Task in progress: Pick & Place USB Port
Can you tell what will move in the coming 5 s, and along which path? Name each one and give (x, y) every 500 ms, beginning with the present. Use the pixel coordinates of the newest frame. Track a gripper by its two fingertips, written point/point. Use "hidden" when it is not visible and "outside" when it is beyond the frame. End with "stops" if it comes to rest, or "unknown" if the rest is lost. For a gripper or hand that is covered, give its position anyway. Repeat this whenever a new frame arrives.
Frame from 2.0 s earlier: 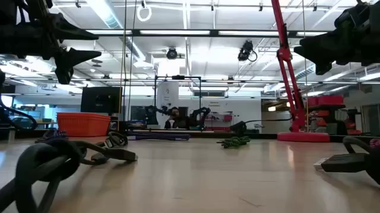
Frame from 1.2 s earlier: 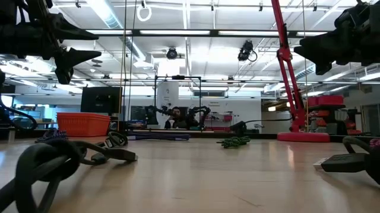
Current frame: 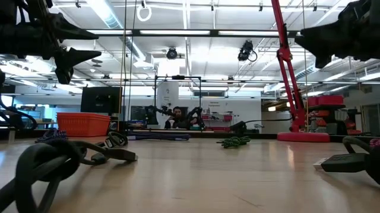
purple cord bundle: (154, 136) (154, 136) (154, 136) (154, 136) (154, 136) (154, 136) (154, 136) (154, 136) (167, 103) (189, 47) (193, 32)
robot's left gripper: (101, 51)/(98, 35) (102, 52)/(101, 38) (100, 58)/(103, 48) (126, 75)/(131, 74) (142, 116)/(145, 119) (147, 130)/(149, 132) (143, 135)/(144, 137) (141, 143)/(141, 144) (146, 131)/(146, 131) (188, 48)/(188, 47) (203, 16)/(203, 14)
robot's right gripper: (300, 31)/(295, 38) (309, 5)/(302, 14) (302, 15)/(298, 23) (297, 23)/(293, 31) (295, 25)/(292, 33) (296, 22)/(293, 30) (296, 23)/(293, 30) (296, 23)/(293, 31) (293, 30)/(291, 38) (288, 31)/(286, 38) (250, 10)/(250, 16)

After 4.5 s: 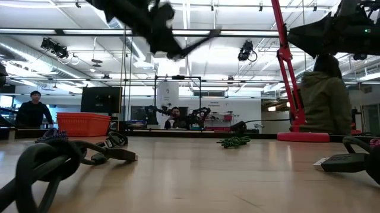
purple cord bundle: (189, 47) (193, 32) (197, 16) hidden hidden hidden hidden hidden hidden hidden hidden
robot's left gripper: (188, 48)/(188, 47) (203, 16)/(203, 14) (205, 9)/(205, 8) (203, 16)/(203, 14) (191, 33)/(194, 30) (168, 44)/(171, 43) (164, 47)/(167, 46) stops
robot's right gripper: (288, 31)/(286, 38) (250, 10)/(250, 16) outside outside (217, 11)/(217, 12) outside outside outside outside stops

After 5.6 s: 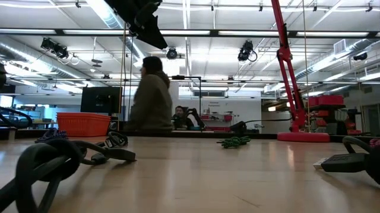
robot's left gripper: (163, 48)/(167, 47) (163, 48)/(166, 47) (163, 48)/(167, 47) (163, 48)/(167, 47) (163, 48)/(167, 47) (163, 48)/(167, 47) (165, 50)/(168, 48) (162, 62)/(165, 62) stops
robot's right gripper: outside outside outside outside (369, 105)/(361, 106) outside outside/(375, 140) outside outside outside outside

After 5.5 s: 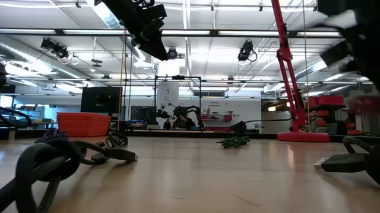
red patterned cord bundle: (367, 103) (353, 25) hidden hidden hidden hidden hidden hidden hidden hidden hidden
robot's left gripper: (164, 59)/(168, 59) (164, 60)/(168, 59) (164, 60)/(168, 59) (164, 60)/(168, 59) (164, 60)/(168, 59) (164, 60)/(168, 59) (164, 60)/(168, 59) (164, 60)/(168, 59) (164, 60)/(168, 59) (165, 60)/(168, 59) (172, 77)/(176, 73)
robot's right gripper: outside outside outside outside outside outside outside outside outside outside (302, 39)/(302, 41)

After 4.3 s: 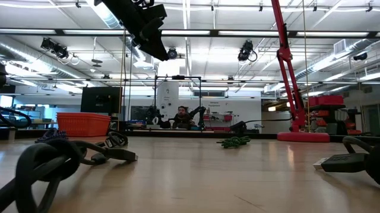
dark purple patterned cord bundle: (52, 137) (52, 137) (52, 137) (52, 137) (52, 137) (52, 137) (52, 137) (49, 137) (49, 126) (109, 66) (170, 6)
robot's left gripper: (164, 60)/(168, 59) (163, 68)/(166, 65) (168, 106)/(171, 105) (104, 114)/(97, 117) (73, 117)/(55, 119) (60, 129)/(38, 132) (62, 131)/(39, 133) (53, 150)/(28, 153) (70, 151)/(67, 152) (131, 60)/(130, 60) outside
robot's right gripper: outside (337, 35)/(336, 40) (287, 42)/(287, 41) (276, 67)/(277, 66) (268, 71)/(269, 70) (266, 69)/(267, 69) (265, 69)/(266, 69) (264, 68)/(265, 67) (263, 67)/(264, 67) (263, 67)/(264, 66) (232, 30)/(235, 32)

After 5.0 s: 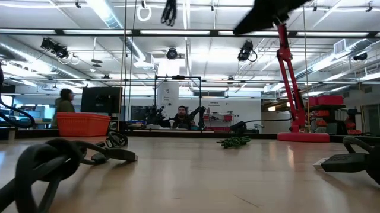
dark purple patterned cord bundle: (170, 6) (186, 8) (202, 10) (215, 12) hidden hidden hidden hidden hidden hidden hidden
robot's left gripper: outside outside outside outside outside (187, 4)/(189, 1) (185, 8)/(188, 5) (187, 3)/outside (186, 4)/outside (184, 9)/(186, 5) (184, 9)/(186, 5)
robot's right gripper: (232, 30)/(235, 32) (215, 1)/(217, 4) outside outside/(209, 0) outside outside outside stops

